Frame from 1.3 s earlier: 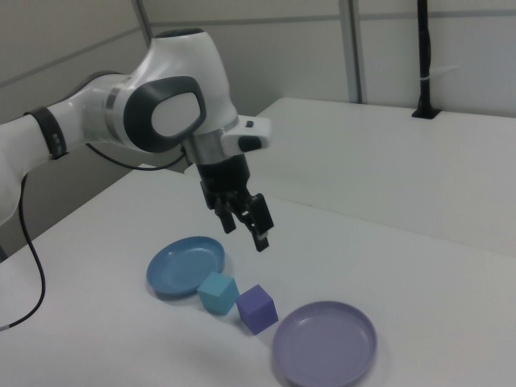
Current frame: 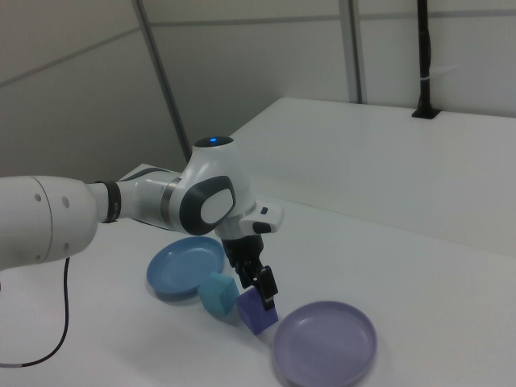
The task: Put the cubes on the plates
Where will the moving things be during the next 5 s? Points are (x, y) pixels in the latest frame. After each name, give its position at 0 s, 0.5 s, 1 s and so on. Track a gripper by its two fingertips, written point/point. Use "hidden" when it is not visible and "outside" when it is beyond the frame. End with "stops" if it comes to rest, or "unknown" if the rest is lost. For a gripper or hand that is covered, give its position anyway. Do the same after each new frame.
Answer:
purple cube: (257, 310) (257, 310) (256, 310) (271, 318) (306, 339) (341, 359) stops
light blue cube: (218, 293) (218, 293) (218, 293) (218, 293) (218, 293) (218, 293) (218, 293) (218, 293) (218, 293) (217, 290) (208, 275)
purple plate: (325, 345) (325, 345) (325, 345) (330, 348) (343, 354) (356, 360) stops
gripper: (270, 309)/(250, 289) (271, 317)/(251, 299) (261, 315)/(246, 301) (268, 309)/(256, 298) (324, 330)/(312, 313) (348, 367)/(330, 340) (312, 322)/(289, 297) (238, 289)/(214, 275) (222, 294)/(198, 284) (228, 299)/(203, 290) (226, 285)/(210, 278)

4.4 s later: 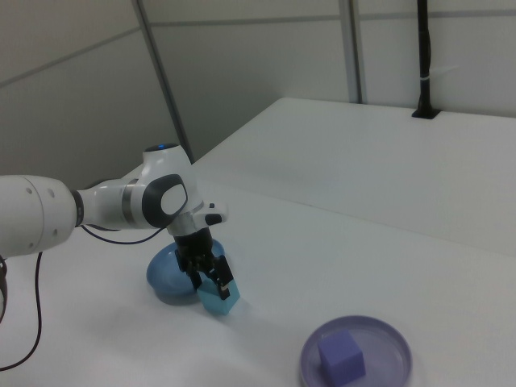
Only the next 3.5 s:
light blue cube: (218, 293) (210, 278) (201, 263) (191, 265) (183, 270) (180, 272) (178, 273) (177, 273)
gripper: (226, 298)/(202, 289) (226, 290)/(209, 284) (215, 262)/(199, 255) (189, 270)/(174, 263) (187, 260)/(166, 250) (201, 251)/(178, 240) (267, 286)/(237, 270) (289, 301)/(257, 282)

